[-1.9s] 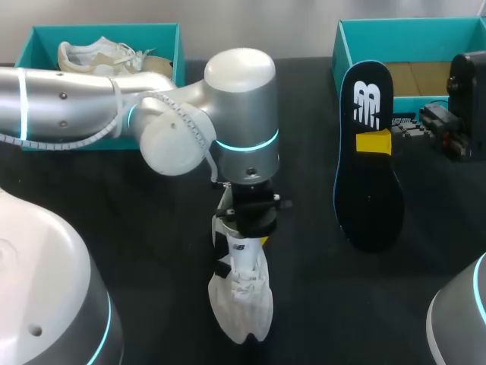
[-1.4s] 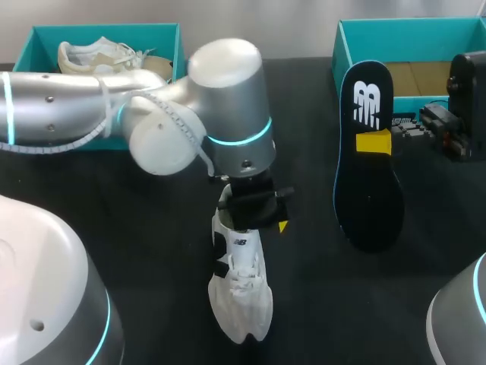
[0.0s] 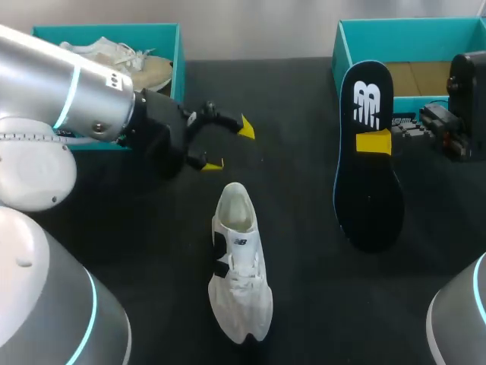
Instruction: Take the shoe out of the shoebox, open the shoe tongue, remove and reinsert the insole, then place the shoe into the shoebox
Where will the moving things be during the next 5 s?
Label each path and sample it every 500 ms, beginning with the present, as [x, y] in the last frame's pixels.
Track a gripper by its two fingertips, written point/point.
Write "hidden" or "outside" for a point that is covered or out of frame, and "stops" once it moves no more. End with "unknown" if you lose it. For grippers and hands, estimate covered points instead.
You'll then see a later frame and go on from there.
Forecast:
black and blue insole: [368, 158] [368, 158] [368, 158] [355, 130] [343, 112] [332, 98] [320, 86] [304, 86] [287, 97] [271, 107] [271, 107]
robot's left gripper: [251, 141]/[223, 168] [249, 117]/[233, 143] [245, 102]/[241, 131] [240, 94]/[240, 123] [239, 92]/[239, 121] [239, 92]/[239, 121] [238, 92]/[238, 121] [238, 92]/[238, 121] [240, 89]/[239, 120] [245, 96]/[243, 123] [262, 90]/[260, 115]
robot's right gripper: [354, 147]/[354, 146] [354, 147]/[354, 146] [354, 147]/[354, 146] [344, 112]/[343, 112] [331, 94]/[331, 94] [321, 70]/[320, 71] [307, 63]/[306, 64] [288, 63]/[288, 64] [277, 69]/[277, 71] [256, 81]/[256, 83] [256, 81]/[256, 83]

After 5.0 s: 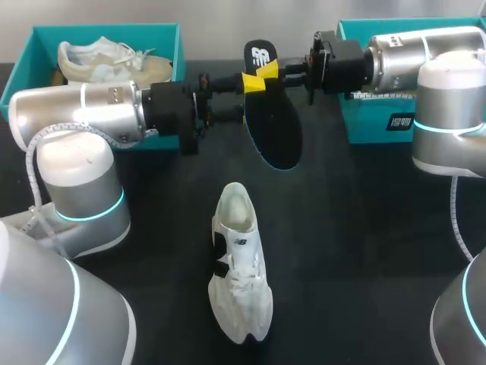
black and blue insole: [271, 107] [272, 103] [268, 105] [265, 107] [257, 110] [241, 114] [226, 119] [220, 112] [221, 105] [226, 116] [228, 131]
robot's left gripper: [262, 90]/[260, 115] [265, 95]/[264, 101] [266, 95]/[265, 103] [269, 98]/[268, 100] [246, 109]/[245, 112] [218, 119]/[218, 123] [216, 123]/[216, 126] [218, 122]/[218, 125] [216, 113]/[217, 114] [224, 126]/[225, 126] [228, 132]/[229, 131]
robot's right gripper: [256, 81]/[256, 83] [256, 81]/[256, 83] [256, 81]/[256, 83] [257, 78]/[257, 83] [278, 76]/[276, 107] [286, 76]/[284, 111] stops

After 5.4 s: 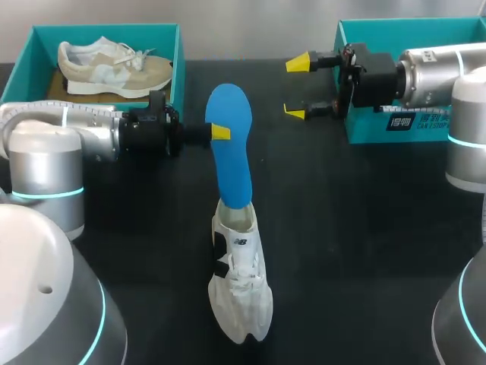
robot's right gripper: [286, 75]/[284, 111] [284, 78]/[286, 113] [273, 57]/[290, 93] [253, 60]/[288, 89] [234, 68]/[281, 82] [214, 64]/[265, 69] [215, 55]/[266, 64] [240, 62]/[284, 80] [257, 63]/[286, 90] [271, 68]/[278, 103] [277, 72]/[269, 108]

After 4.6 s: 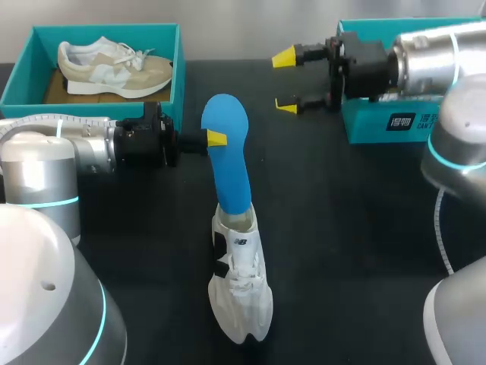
black and blue insole: [228, 151] [228, 151] [222, 140] [214, 123] [205, 105] [192, 104] [179, 107] [185, 111] [190, 115] [195, 118] [196, 117]
robot's left gripper: [226, 147]/[226, 145] [226, 147]/[226, 145] [223, 137]/[223, 136] [206, 118]/[207, 118] [203, 117]/[203, 119] [193, 109]/[193, 112] [180, 117]/[181, 120] [180, 119]/[180, 123] [185, 110]/[186, 113] [193, 113]/[193, 115] [194, 112]/[194, 114]
robot's right gripper: [272, 71]/[276, 106] [276, 71]/[269, 107] [276, 67]/[273, 105] [276, 65]/[274, 104] [276, 65]/[274, 104] [275, 65]/[274, 104] [276, 65]/[274, 104] [276, 65]/[274, 104] [275, 65]/[274, 104] [264, 96]/[264, 129] [256, 100]/[258, 132]

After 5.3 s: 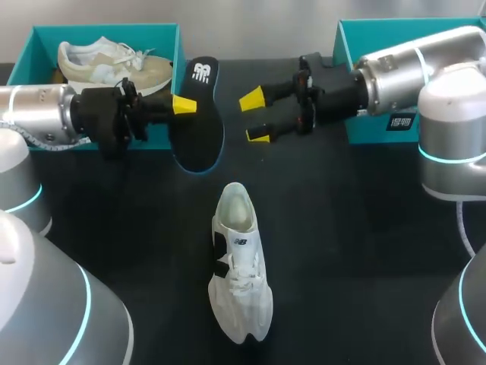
black and blue insole: [197, 118] [201, 113] [208, 116] [214, 118] [216, 118] [217, 119] [216, 119] [215, 119] [220, 119] [227, 117] [235, 116]
robot's left gripper: [196, 113]/[196, 115] [200, 111]/[200, 113] [207, 113]/[208, 115] [212, 114]/[212, 116] [214, 116]/[214, 117] [214, 115]/[214, 117] [211, 116]/[212, 117] [212, 117]/[212, 119] [206, 110]/[206, 130] [184, 119]/[176, 159] [183, 122]/[173, 162]
robot's right gripper: [241, 113]/[247, 140] [225, 119]/[232, 139] [216, 121]/[222, 139] [215, 130]/[218, 138] [212, 134]/[214, 140] [211, 135]/[211, 136] [211, 133]/[212, 137] [211, 136]/[211, 137] [218, 135]/[218, 136] [228, 137]/[228, 137] [229, 135]/[229, 136]

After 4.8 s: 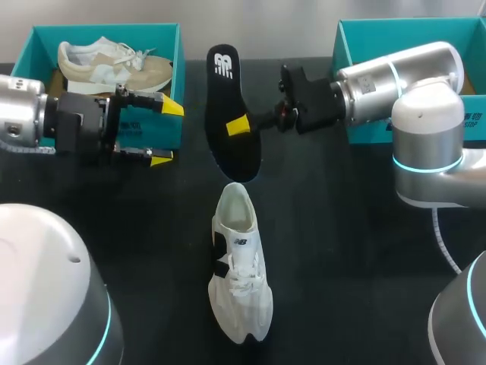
black and blue insole: [231, 116] [241, 116] [251, 116] [244, 122] [234, 128] [229, 131] [230, 136] [230, 140] [230, 143] [230, 144] [228, 148]
robot's left gripper: [182, 118]/[172, 158] [187, 144]/[171, 187] [178, 160]/[156, 204] [177, 170]/[161, 214] [181, 192]/[175, 234] [186, 202]/[182, 243] [189, 208]/[185, 249] [195, 210]/[193, 249] [203, 207]/[202, 246] stops
robot's right gripper: [228, 136]/[228, 137] [237, 136]/[238, 137] [247, 143]/[248, 143] [242, 151]/[243, 150] [230, 158]/[231, 157] [226, 161]/[226, 160] [226, 166]/[227, 165] [227, 168]/[227, 167] [226, 172]/[226, 172] [225, 174]/[225, 173] [222, 177]/[222, 176]

